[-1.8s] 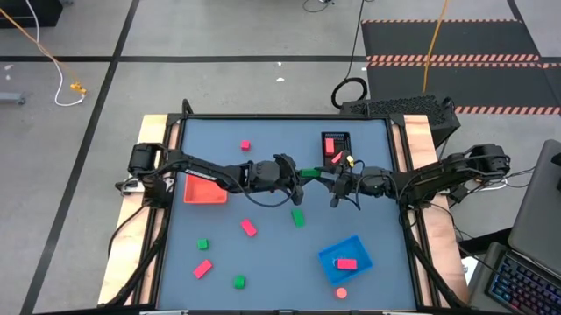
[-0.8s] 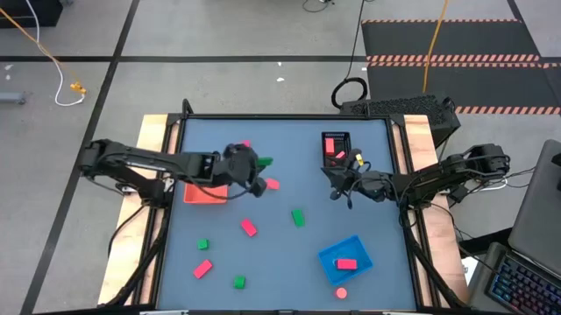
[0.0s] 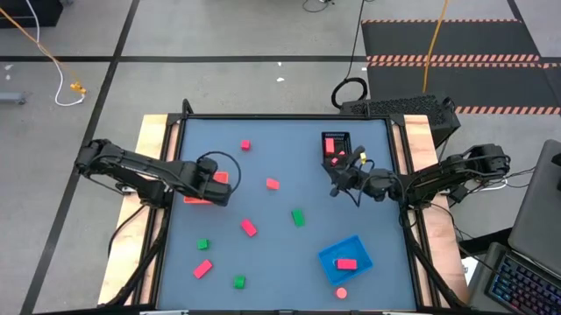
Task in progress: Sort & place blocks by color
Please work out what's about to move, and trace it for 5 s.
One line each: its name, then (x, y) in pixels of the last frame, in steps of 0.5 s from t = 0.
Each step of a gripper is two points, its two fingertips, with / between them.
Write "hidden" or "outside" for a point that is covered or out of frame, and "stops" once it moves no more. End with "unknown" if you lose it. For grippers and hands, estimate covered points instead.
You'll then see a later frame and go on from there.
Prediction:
robot's left gripper: (206, 183)/(209, 184) (202, 186)/(212, 191) (221, 189)/(230, 195) (252, 199)/(257, 207) (251, 243)/(256, 251) (236, 230)/(231, 240) (247, 232)/(234, 241) (244, 240)/(236, 245) (241, 223)/(237, 228) (230, 193)/(228, 199) (212, 187)/(213, 193)
robot's right gripper: (322, 162)/(327, 153) (322, 159)/(329, 149) (326, 161)/(333, 151) (325, 169)/(330, 158) (326, 169)/(331, 158) (327, 169)/(332, 159) (325, 183)/(329, 172) stops

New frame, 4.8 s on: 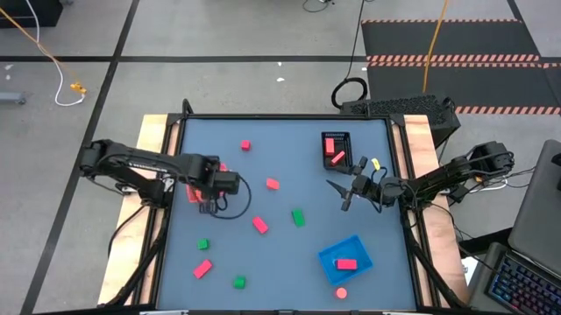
orange tray: (207, 182) (209, 185) (210, 187) (211, 189) stops
robot's left gripper: (215, 184)/(215, 190) (213, 182)/(215, 197) (213, 174)/(215, 187) (214, 191)/(214, 195) (216, 192)/(216, 201) (216, 190)/(217, 204) (218, 193)/(223, 203) (204, 229)/(205, 243) (204, 240)/(205, 254) (202, 235)/(204, 249) (202, 237)/(203, 247)

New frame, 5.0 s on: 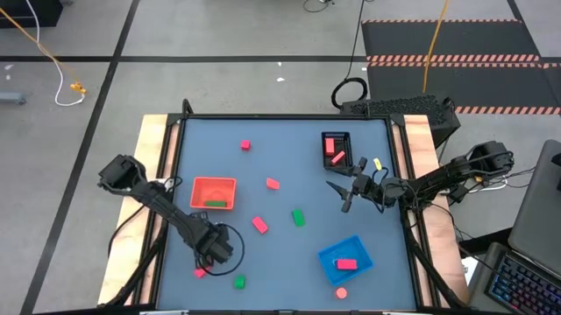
robot's left gripper: (202, 237)/(203, 247) (210, 217)/(211, 225) (216, 183)/(218, 190) (215, 178)/(222, 196) (234, 187)/(242, 203) (246, 231)/(252, 245) (246, 270)/(251, 281) (237, 278)/(248, 282) (230, 281)/(241, 283) (230, 280)/(241, 282) (225, 270)/(236, 273)
robot's right gripper: (327, 181)/(331, 170) (326, 181)/(331, 170) (327, 182)/(331, 171) (327, 183)/(331, 172) (327, 183)/(331, 172) (327, 182)/(331, 171) (329, 179)/(334, 168) (332, 177)/(337, 165) (336, 173)/(341, 162) (337, 172)/(342, 161) (337, 177)/(341, 165)

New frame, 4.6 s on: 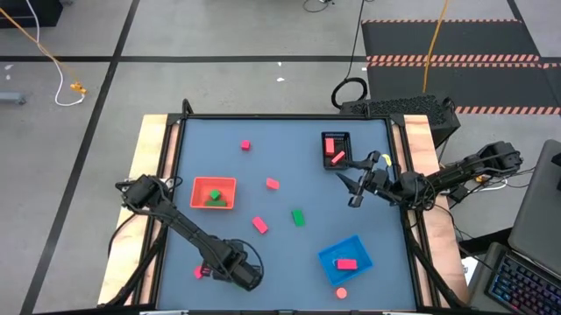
green cube: hidden hidden (233, 236) (224, 213) (213, 189) (210, 192) (207, 196) stops
robot's left gripper: (228, 277)/(239, 279) (224, 269)/(234, 272) (233, 259)/(239, 263) (216, 192)/(223, 196) (207, 186)/(215, 189) (220, 185)/(238, 193) (264, 179)/(272, 191) (289, 197)/(286, 209) (302, 201)/(295, 213) (303, 210)/(294, 220) (304, 208)/(294, 218)
robot's right gripper: (337, 172)/(342, 161) (337, 177)/(341, 166) (337, 177)/(341, 166) (336, 179)/(340, 167) stops

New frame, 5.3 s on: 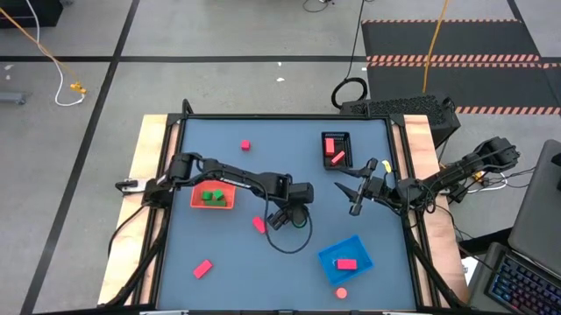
green rectangular block: (298, 218) (297, 218) (287, 212) (263, 198) (230, 191) (221, 188) (222, 189) hidden hidden hidden hidden
robot's left gripper: (302, 211)/(292, 220) (297, 215)/(292, 220) (282, 203)/(279, 210) (259, 192)/(258, 199) (225, 190)/(227, 197) (212, 185)/(217, 191) (213, 187)/(221, 198) (227, 194)/(231, 203) (257, 214)/(256, 223) (262, 217)/(257, 231) (263, 218)/(257, 231)

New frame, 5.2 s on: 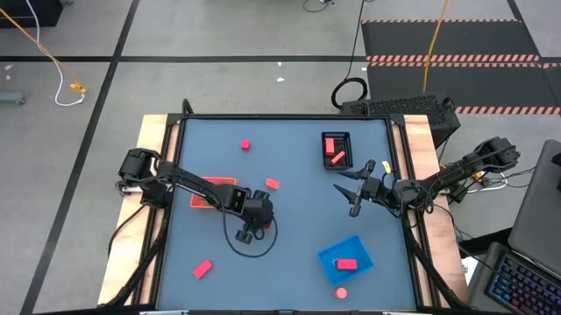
red rectangular block: (261, 224) (280, 217) (290, 186) (295, 177) (295, 177) (296, 179) (316, 215) (334, 233) (341, 248) (335, 254) (331, 257)
robot's left gripper: (264, 221)/(261, 227) (279, 215)/(277, 222) (291, 181)/(291, 188) (295, 172)/(294, 180) (295, 172)/(295, 179) (296, 173)/(295, 184) (289, 179)/(289, 192) (286, 174)/(290, 189) (288, 188)/(291, 202) stops
robot's right gripper: (334, 185)/(338, 173) (334, 185)/(338, 173) (333, 182)/(335, 175) (309, 182)/(313, 175) (293, 179)/(298, 171) (293, 180)/(293, 178) (315, 218)/(315, 216) (343, 251)/(341, 248) (346, 246)/(345, 239) (348, 251)/(346, 243) (348, 245)/(346, 236)

